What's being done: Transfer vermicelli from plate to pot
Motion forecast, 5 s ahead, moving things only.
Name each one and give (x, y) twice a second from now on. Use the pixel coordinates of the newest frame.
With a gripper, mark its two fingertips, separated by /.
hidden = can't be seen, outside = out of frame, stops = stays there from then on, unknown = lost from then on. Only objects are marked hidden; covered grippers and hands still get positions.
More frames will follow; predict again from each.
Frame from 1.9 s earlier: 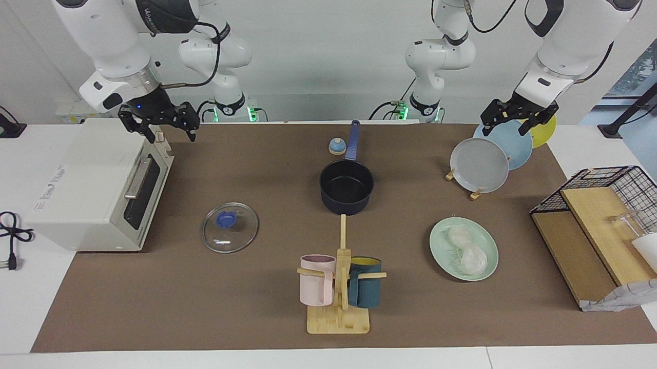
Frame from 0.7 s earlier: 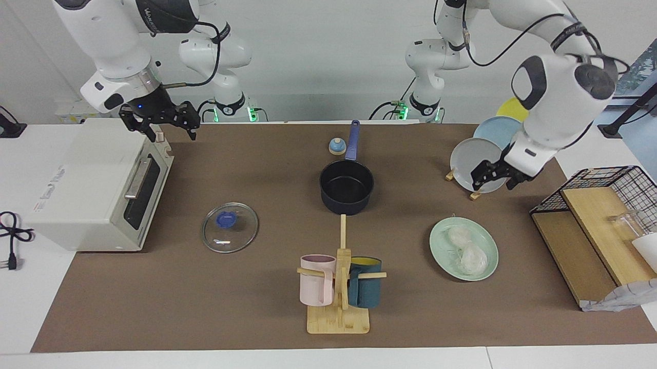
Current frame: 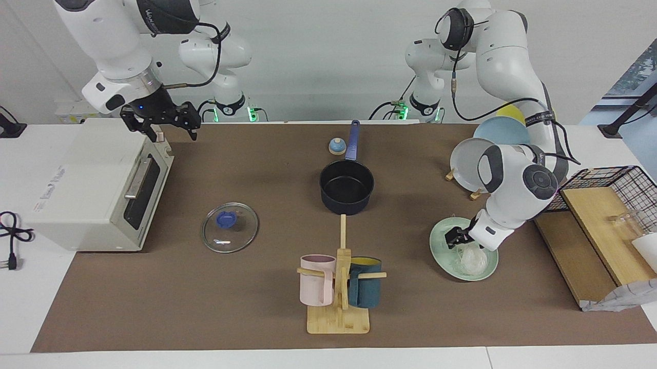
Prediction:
white vermicelli bundle: (467, 250) (467, 250) (469, 248) (471, 245) (444, 203) (401, 170) (355, 173) (353, 185) (350, 189) stops
glass lid with blue knob: (229, 227) (229, 227) (229, 227) (229, 227) (229, 227) (229, 227) (229, 227) (229, 227) (230, 227) (231, 224) (244, 213)
robot's left gripper: (453, 248)/(482, 247) (453, 250)/(482, 248) (457, 251)/(472, 251) (464, 242)/(472, 241) (438, 179)/(447, 178) (362, 156)/(370, 155) (348, 172)/(356, 171) (344, 188)/(352, 188) (342, 190)/(352, 189) (350, 165)/(379, 163) (434, 153)/(466, 153)
robot's right gripper: (157, 140)/(194, 138) (163, 143)/(200, 140) (179, 164)/(215, 160) (193, 191)/(227, 187) (204, 210)/(235, 207) (214, 223)/(244, 220) (216, 225)/(245, 222) (216, 225)/(243, 222) (219, 225)/(239, 223) (220, 223)/(240, 221) (226, 211)/(248, 208)

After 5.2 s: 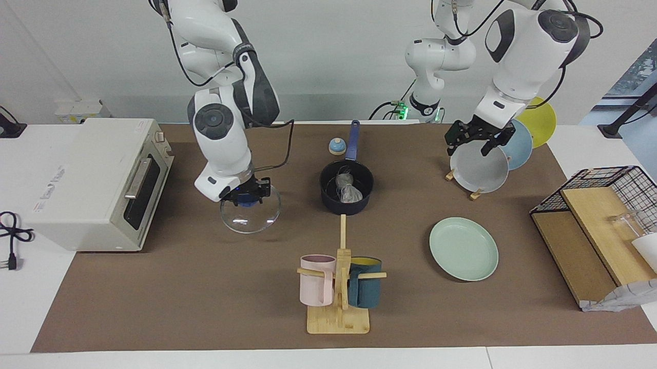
glass lid with blue knob: (249, 208) (307, 181) (337, 178) (350, 178) (349, 179) stops
robot's left gripper: (452, 154)/(483, 154) (468, 143)/(501, 142) (470, 138)/(503, 137) stops
robot's right gripper: (238, 204)/(260, 202) (297, 174)/(319, 175) (328, 168)/(349, 170) (343, 171)/(362, 173) (341, 173)/(361, 175) (338, 176)/(358, 178) stops

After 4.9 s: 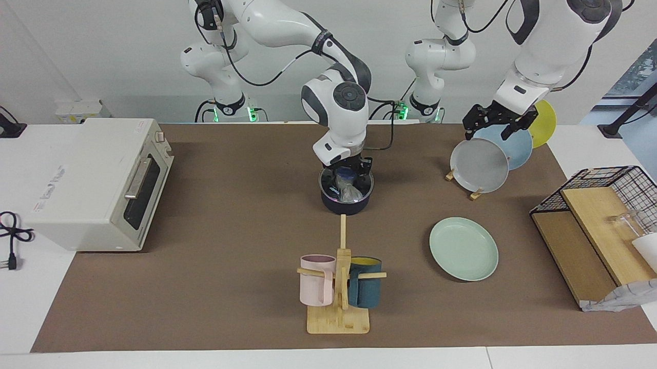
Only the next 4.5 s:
robot's right gripper: (336, 175)/(357, 179) (333, 173)/(361, 178) (297, 172)/(328, 175) (226, 149)/(260, 152) (172, 138)/(208, 137) (150, 141)/(187, 142) (144, 139)/(181, 140) (143, 136)/(180, 137) (144, 136)/(180, 137) (138, 136)/(175, 137)

